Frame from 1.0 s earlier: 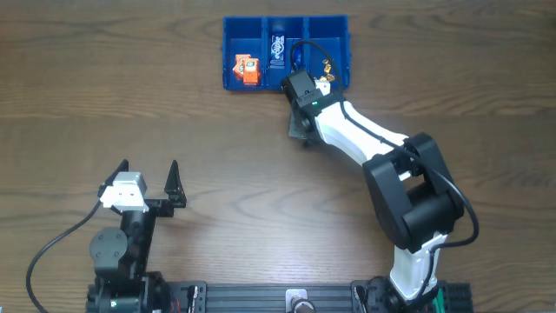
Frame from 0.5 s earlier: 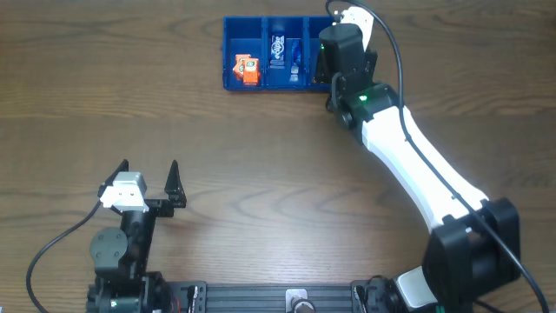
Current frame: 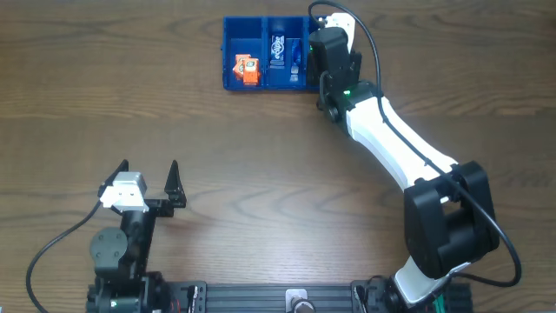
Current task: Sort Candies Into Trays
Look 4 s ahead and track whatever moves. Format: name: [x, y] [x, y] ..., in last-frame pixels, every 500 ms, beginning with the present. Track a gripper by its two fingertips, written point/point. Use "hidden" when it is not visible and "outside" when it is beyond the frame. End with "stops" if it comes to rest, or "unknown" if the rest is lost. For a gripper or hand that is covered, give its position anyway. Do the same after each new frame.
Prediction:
robot's right gripper: [328, 45]/[333, 45] [310, 49]/[353, 51] [414, 63]/[469, 77] [406, 151]/[456, 156] [373, 163]/[418, 158] [382, 156]/[429, 156] stops

